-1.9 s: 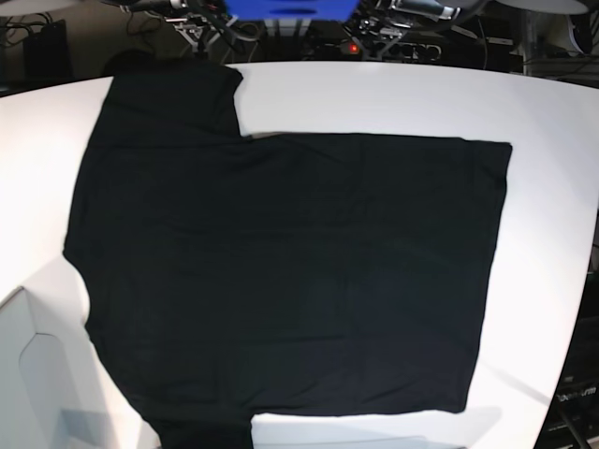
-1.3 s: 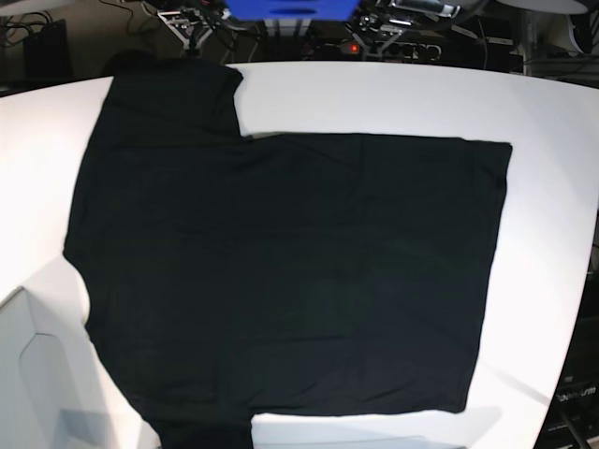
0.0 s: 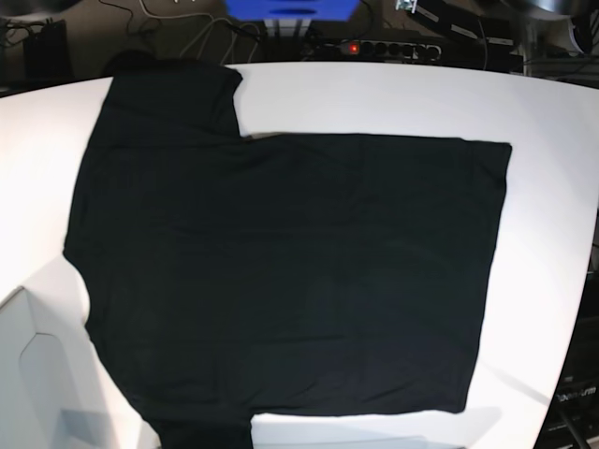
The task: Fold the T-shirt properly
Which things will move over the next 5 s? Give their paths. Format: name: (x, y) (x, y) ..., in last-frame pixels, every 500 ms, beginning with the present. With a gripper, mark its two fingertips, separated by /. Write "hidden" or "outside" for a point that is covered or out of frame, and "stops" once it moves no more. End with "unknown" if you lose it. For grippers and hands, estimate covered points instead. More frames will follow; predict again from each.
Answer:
robot's left gripper: outside outside (467, 37)/(467, 37) (497, 101)/(497, 101) (510, 121)/(489, 123) (520, 141)/(491, 148) (518, 144)/(491, 153) (516, 149)/(503, 156) (499, 155)/(498, 156) (496, 149)/(495, 149) (496, 148)/(495, 148)
robot's right gripper: outside outside (183, 21)/(181, 21) (180, 86)/(178, 86) (181, 100)/(169, 101) (184, 121)/(160, 123) (161, 129)/(137, 130) (138, 131)/(114, 131) (106, 132)/(71, 129) (113, 128)/(80, 125) (133, 128)/(102, 124)

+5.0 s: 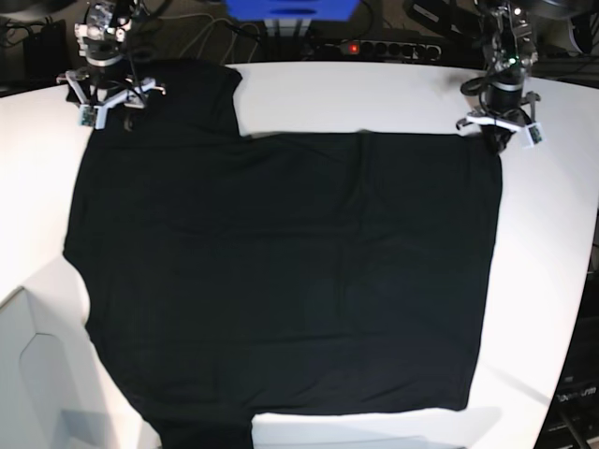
black T-shirt: (271, 259) (270, 258) (269, 256) (269, 256) (270, 268) (271, 301) (271, 320) stops
robot's left gripper: (496, 148)/(495, 148) (496, 147)/(495, 148) (496, 148)/(495, 148) (515, 157)/(514, 158) (519, 171)/(518, 171) (516, 249)/(515, 249) (500, 291)/(499, 291) (494, 299)/(493, 299) (491, 300)/(490, 301) (510, 306)/(489, 318) (491, 239)/(473, 251)
robot's right gripper: (133, 128)/(102, 124) (131, 128)/(100, 124) (123, 125)/(114, 124) (108, 135)/(106, 134) (97, 171)/(95, 171) (93, 247)/(91, 247) (104, 310)/(102, 310) (114, 320)/(112, 320) (114, 330)/(112, 330) (118, 335)/(91, 332) (111, 292)/(83, 291)

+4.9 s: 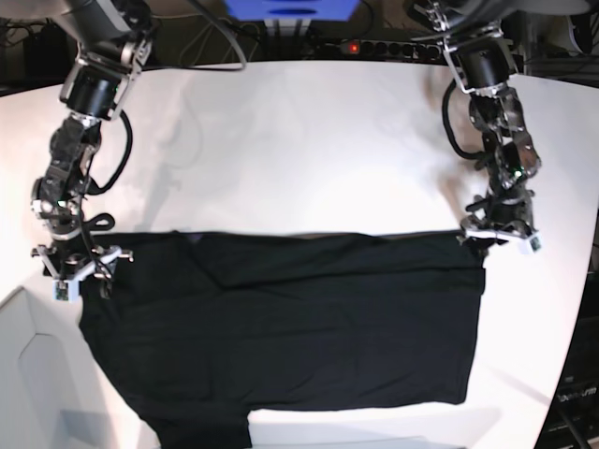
black T-shirt: (271, 324) (270, 323) (269, 320) (267, 304) (264, 288) (262, 292) (256, 303) (267, 266) (271, 222) (274, 199) (276, 195)
robot's left gripper: (498, 246)/(479, 258) (488, 242)/(474, 253) (472, 249)/(470, 249) (475, 238)/(473, 239) (508, 219)/(507, 220) (519, 251)/(517, 252) (516, 257)/(515, 258) (510, 204)/(508, 205) (511, 133)/(509, 134) (508, 111)/(506, 111) (511, 100)/(501, 103)
robot's right gripper: (112, 296)/(84, 295) (76, 282)/(49, 279) (79, 254)/(54, 249) (63, 231)/(59, 230) (59, 203)/(55, 203) (51, 251)/(47, 252) (35, 277)/(31, 277) (58, 198)/(53, 199) (66, 130)/(62, 131) (69, 115)/(65, 116) (77, 114)/(58, 119)

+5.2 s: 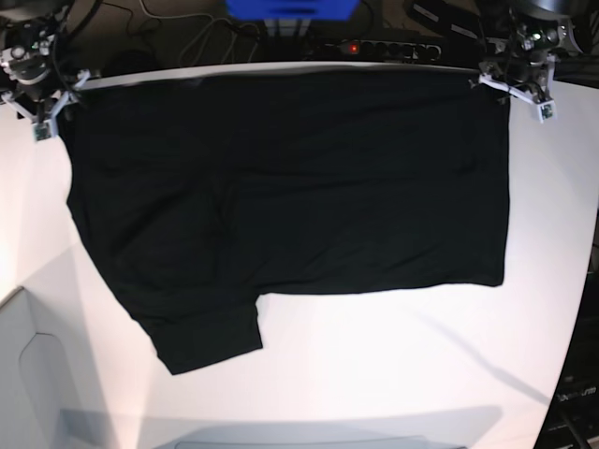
black T-shirt: (276, 194) (276, 194) (276, 194) (276, 194) (276, 194) (276, 194) (275, 193) (274, 188) (274, 172) (274, 149) (275, 142)
robot's left gripper: (516, 98)/(498, 103) (568, 145)/(544, 161) (554, 220)/(530, 239) (539, 259)/(515, 279) (515, 269)/(489, 286) (494, 283)/(475, 292) (488, 292)/(487, 293) (510, 278)/(508, 279) (516, 245)/(514, 246) (523, 202)/(522, 202) (514, 171)/(512, 171)
robot's right gripper: (71, 119)/(51, 123) (62, 198)/(35, 201) (126, 308)/(98, 309) (131, 306)/(106, 303) (137, 300)/(116, 297) (136, 299)/(134, 299) (135, 300)/(132, 299) (125, 307)/(123, 307) (112, 283)/(109, 283) (96, 225)/(93, 226) (91, 189)/(89, 189)

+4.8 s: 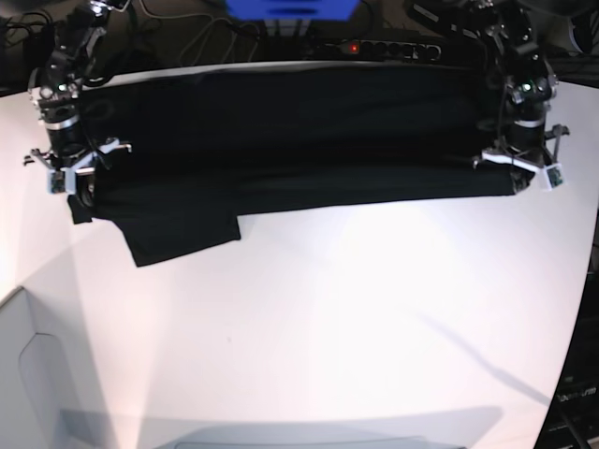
black T-shirt: (275, 143) (275, 140) (275, 137) (275, 137) (275, 137) (275, 137) (275, 136) (278, 133) (279, 132) stops
robot's left gripper: (522, 188)/(520, 189) (511, 160)/(509, 160) (505, 147)/(503, 148) (504, 147)/(502, 148) (504, 147)/(502, 147) (504, 146)/(502, 147) (503, 146)/(502, 147) (504, 147)/(503, 148) (510, 151)/(509, 152) (514, 153)/(512, 153) (512, 147)/(511, 147)
robot's right gripper: (93, 204)/(90, 204) (93, 184)/(90, 184) (98, 172)/(96, 173) (103, 164)/(79, 167) (97, 221)/(66, 224) (154, 234)/(127, 241) (140, 234)/(139, 234) (123, 201)/(121, 202) (98, 130)/(96, 130) (96, 118)/(94, 118) (85, 124)/(64, 124)

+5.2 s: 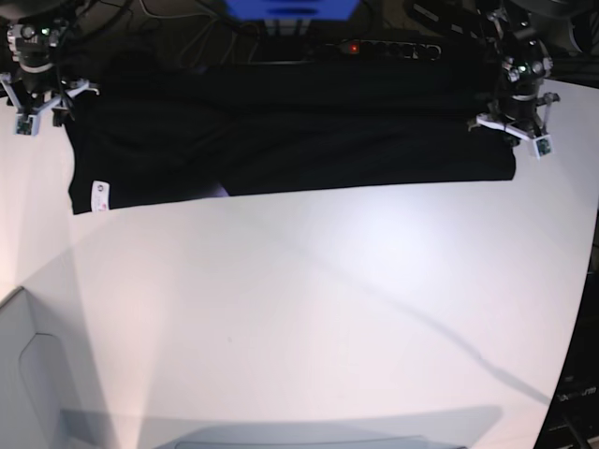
black T-shirt: (283, 130) (283, 130) (283, 131) (283, 131) (284, 133) (285, 136) (284, 140) (271, 142) (250, 143) (229, 145) (223, 146)
robot's left gripper: (512, 146)/(511, 146) (517, 144)/(506, 148) (523, 141)/(503, 148) (524, 119)/(488, 130) (525, 117)/(488, 129) (510, 125)/(498, 131) (507, 132)/(503, 133) (407, 153)/(402, 153) (324, 155)/(318, 153) (277, 151)/(272, 148) (263, 161)/(255, 157)
robot's right gripper: (62, 124)/(41, 122) (116, 131)/(94, 133) (132, 131)/(111, 131) (133, 132)/(112, 132) (133, 133)/(112, 133) stops

